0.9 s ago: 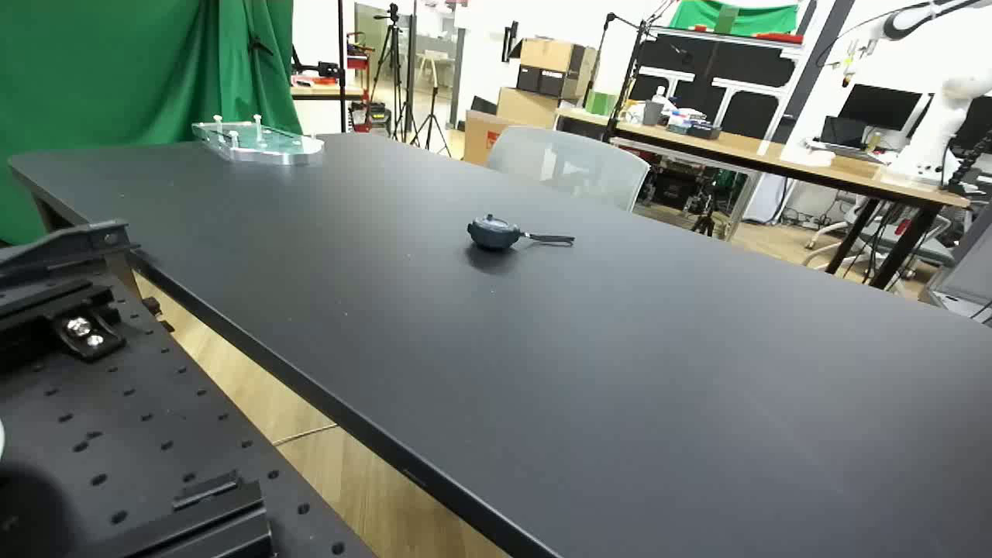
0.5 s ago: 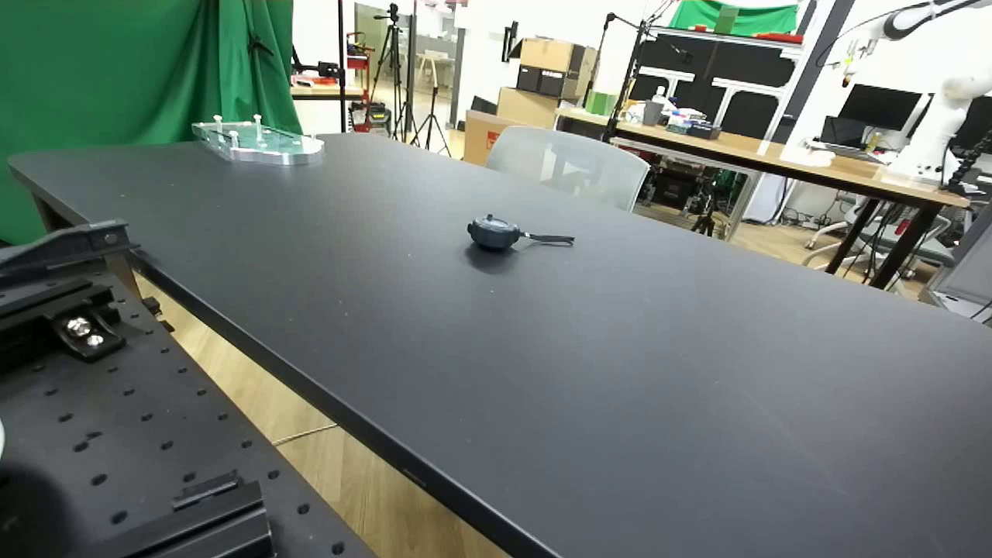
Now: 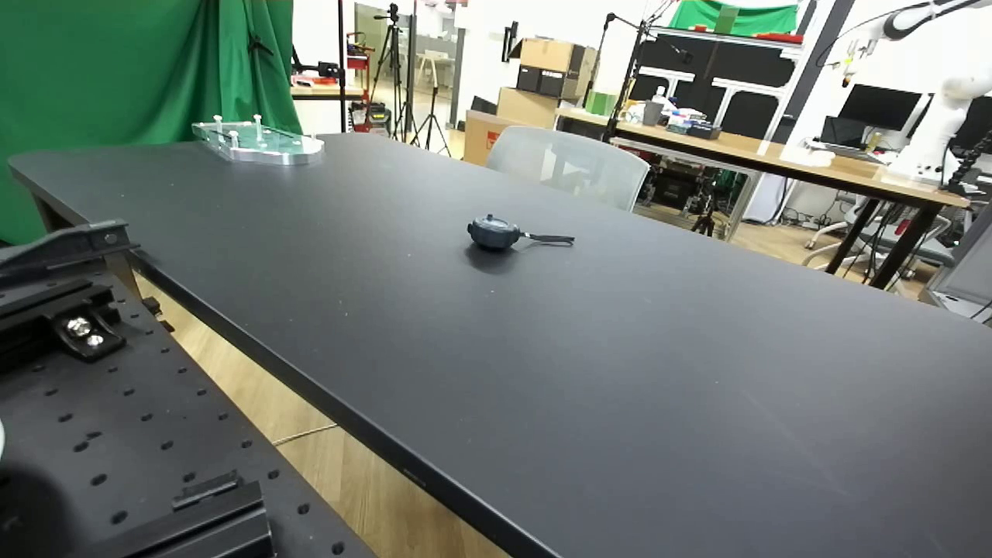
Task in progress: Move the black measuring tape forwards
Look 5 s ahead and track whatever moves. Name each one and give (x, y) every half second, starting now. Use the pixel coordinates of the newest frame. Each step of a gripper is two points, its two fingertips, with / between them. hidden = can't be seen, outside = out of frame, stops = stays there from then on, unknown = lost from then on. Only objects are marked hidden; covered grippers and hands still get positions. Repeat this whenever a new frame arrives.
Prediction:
black two-finger robot gripper: outside outside outside outside (484, 60)/(561, 71) (498, 121)/(564, 135) (484, 166)/(546, 183) (471, 198)/(531, 218) (470, 212)/(527, 231) (473, 230)/(515, 243) (469, 222)/(512, 233)

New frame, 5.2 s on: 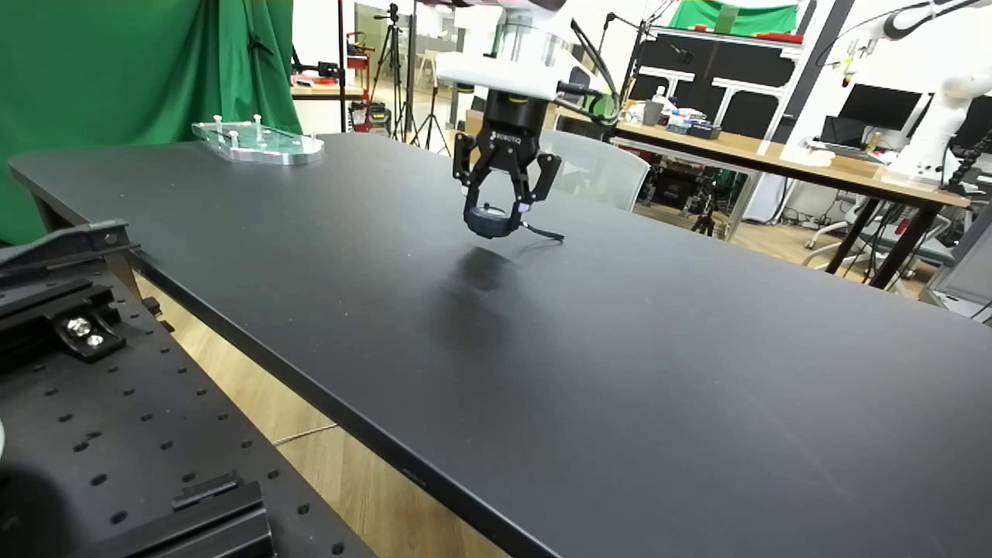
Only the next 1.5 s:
black measuring tape with strap: (494, 223) (459, 222) (431, 245) (430, 247)
black two-finger robot gripper: (468, 219)/(511, 229) (431, 217)/(477, 229) (403, 240)/(451, 253) (398, 229)/(455, 251)

